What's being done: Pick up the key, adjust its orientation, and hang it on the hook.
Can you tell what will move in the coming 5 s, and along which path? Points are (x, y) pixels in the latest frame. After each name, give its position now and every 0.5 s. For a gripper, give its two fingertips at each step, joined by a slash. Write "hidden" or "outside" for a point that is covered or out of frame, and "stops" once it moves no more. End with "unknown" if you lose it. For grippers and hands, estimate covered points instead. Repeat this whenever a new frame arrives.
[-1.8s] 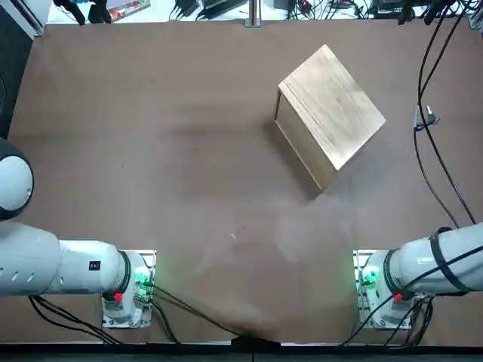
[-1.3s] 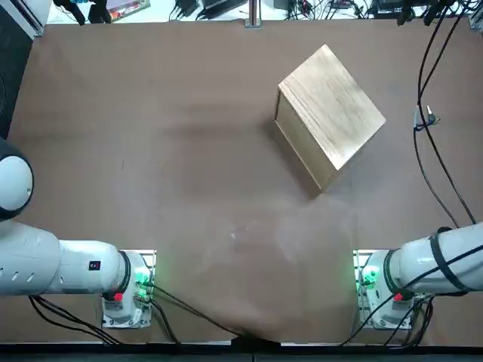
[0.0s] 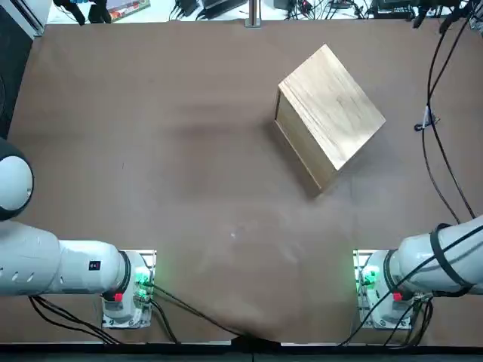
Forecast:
right gripper: (415, 27)/(442, 32) (432, 32)/(456, 46) (440, 41)/(460, 60) (444, 53)/(459, 73) (448, 64)/(458, 87) (440, 83)/(448, 106) (431, 101)/(438, 124) (425, 107)/(433, 129) (420, 114)/(429, 134) (417, 118)/(426, 138) (417, 123)/(424, 136)

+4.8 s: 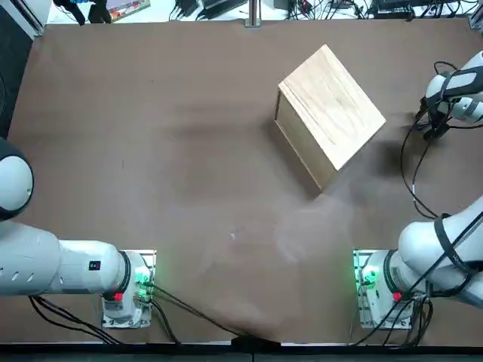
key with dark ring: (428, 121) (428, 123) (427, 121) (428, 115) (432, 90) (427, 69) (411, 60) (395, 56) (379, 55) (362, 54) (355, 55)
right gripper: (417, 118)/(426, 139) (417, 127)/(421, 134) (417, 127)/(420, 132) (418, 121)/(421, 125) (423, 97)/(426, 101) (420, 77)/(423, 81) (407, 70)/(410, 74) (394, 67)/(398, 71) (381, 67)/(385, 70) (368, 66)/(373, 69) (362, 66)/(367, 67)

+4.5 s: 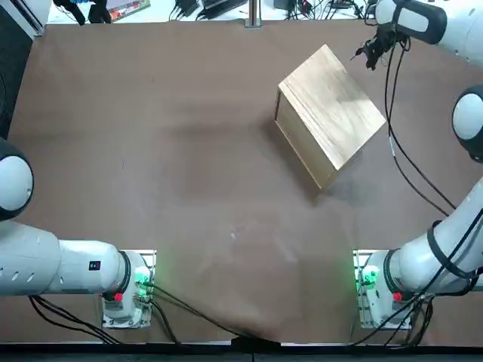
key with dark ring: (362, 54) (355, 55) (348, 56) (344, 55) (341, 54) (338, 56) (339, 58) (339, 60) (340, 62) (341, 64) hidden
right gripper: (368, 66)/(373, 69) (362, 66)/(367, 67) (355, 66)/(361, 66) (352, 63)/(357, 62) (349, 61)/(353, 59) (346, 63)/(350, 60) (345, 65)/(350, 62) (345, 67)/(350, 64) (345, 68)/(349, 66) (346, 69)/(350, 68) (346, 70)/(351, 69)

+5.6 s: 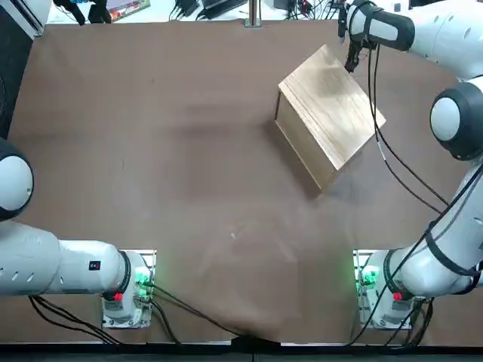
right gripper: (347, 71)/(352, 71) (347, 71)/(352, 71) (347, 71)/(352, 71) (346, 70)/(351, 70) (346, 70)/(350, 71) (347, 67)/(350, 72) (350, 56)/(352, 74) (356, 49)/(356, 68) (365, 41)/(362, 61) (384, 28)/(379, 48) (404, 18)/(394, 36)

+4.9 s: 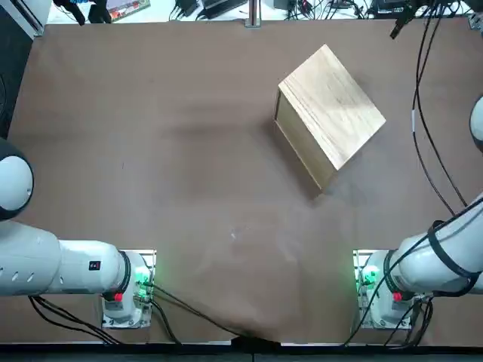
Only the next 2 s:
right gripper: (400, 18)/(392, 38) (422, 19)/(402, 29) (426, 17)/(404, 26) (431, 15)/(406, 23) (435, 14)/(408, 20)

